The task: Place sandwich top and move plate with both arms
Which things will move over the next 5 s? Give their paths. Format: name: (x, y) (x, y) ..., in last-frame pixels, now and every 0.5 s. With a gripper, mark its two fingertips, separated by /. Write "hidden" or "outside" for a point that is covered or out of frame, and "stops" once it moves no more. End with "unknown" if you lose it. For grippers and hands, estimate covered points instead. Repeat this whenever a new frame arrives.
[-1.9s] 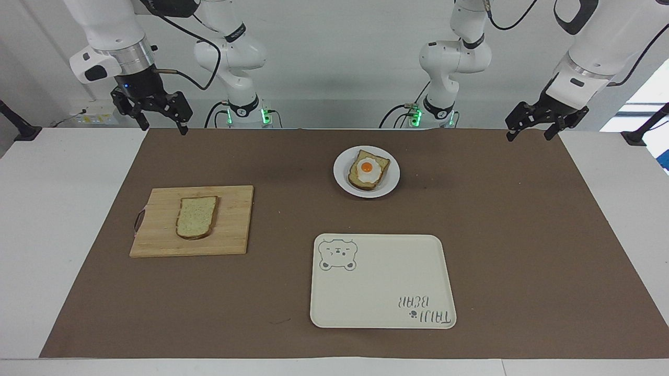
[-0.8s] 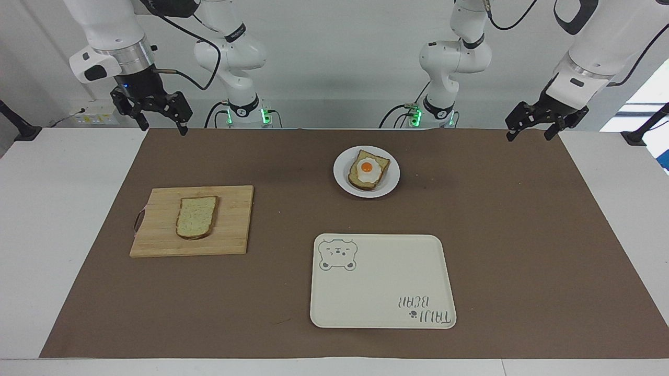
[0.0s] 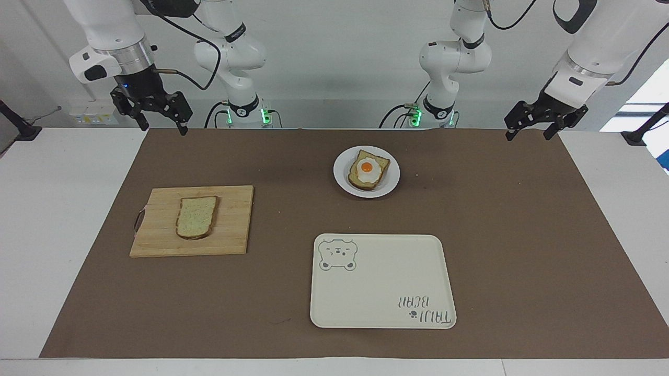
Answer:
robot's right gripper: (147, 128)/(183, 132) (147, 128)/(183, 132) (147, 128)/(183, 132) (147, 129)/(184, 133) (142, 136)/(179, 139) (138, 159)/(175, 159) (142, 193)/(175, 190) (155, 213)/(186, 207) (162, 220)/(190, 213) (173, 219)/(189, 215) (180, 218)/(183, 217)

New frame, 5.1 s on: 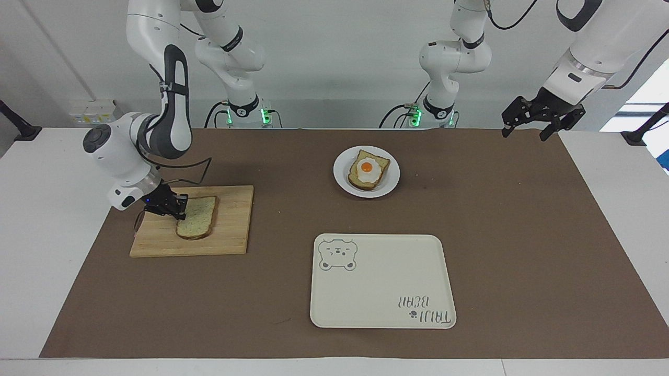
plain bread slice: (197, 216) (199, 216) (211, 206) (232, 204) (294, 193) (313, 185) (349, 172) (368, 166) stops
robot's right gripper: (180, 218)/(183, 217) (179, 212)/(181, 212) (195, 202)/(197, 202) (239, 199)/(240, 198) (278, 191)/(279, 190) (310, 178)/(311, 177) (341, 166)/(342, 166) (354, 162)/(355, 162) (357, 166)/(358, 165) (355, 166)/(356, 166) (353, 170)/(361, 168)

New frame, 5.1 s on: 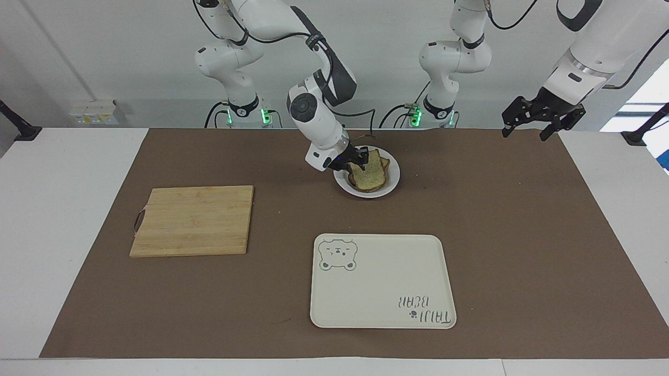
robot's left gripper: (507, 134)/(542, 137) (507, 134)/(542, 137) (507, 134)/(542, 137) (509, 137)/(542, 136) (492, 159)/(524, 157) (464, 174)/(495, 175) (445, 173)/(476, 177) (427, 170)/(456, 177) (413, 175)/(437, 185) (401, 172)/(421, 184) (393, 167)/(409, 180)
robot's right gripper: (352, 171)/(362, 168) (323, 184)/(350, 177) (280, 193)/(310, 188) (249, 179)/(282, 178) (213, 152)/(249, 153) (174, 130)/(210, 135) (140, 106)/(177, 111) (140, 110)/(178, 113) (144, 112)/(182, 114) stops

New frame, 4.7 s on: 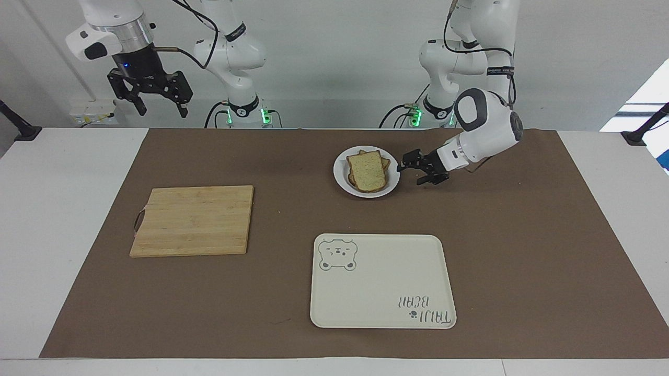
robot's left gripper: (396, 169)/(413, 182) (392, 166)/(406, 180) (390, 168)/(403, 181) (390, 170)/(400, 179) (390, 170)/(396, 177) (391, 172)/(394, 175) (393, 173)/(393, 173) (393, 172)/(393, 172) (394, 170)/(394, 170) (400, 173)/(401, 173) (413, 188)/(414, 188)

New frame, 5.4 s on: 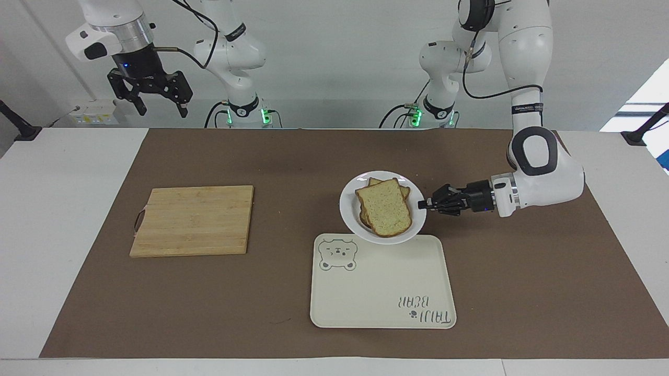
plain bread slice: (384, 207) (383, 226) (387, 242) (385, 256) (383, 267) (385, 270) stops
white round plate: (383, 207) (382, 225) (385, 241) (384, 254) (382, 265) (384, 268) stops
toast with fried egg: (383, 205) (382, 222) (385, 237) (384, 252) (382, 263) (384, 266) stops
robot's left gripper: (420, 207)/(420, 207) (419, 228)/(420, 228) (424, 245)/(424, 245) (417, 257)/(417, 258) (417, 264)/(418, 264) (419, 267)/(420, 268) (422, 263)/(427, 269) (444, 252)/(462, 262) (492, 232)/(523, 239) (538, 204)/(573, 202) (532, 156)/(566, 155)

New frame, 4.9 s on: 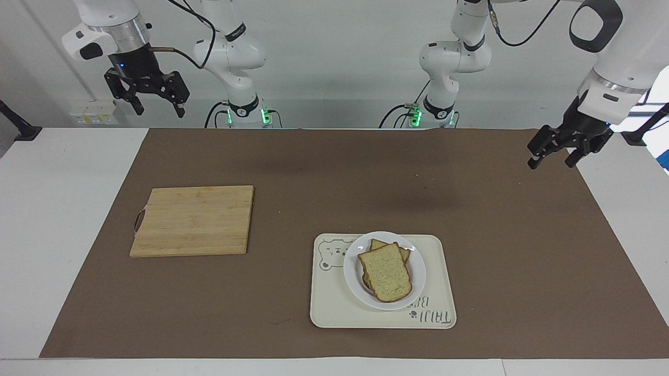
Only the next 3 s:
robot's left gripper: (534, 168)/(569, 166) (533, 149)/(567, 146) (536, 143)/(572, 139) stops

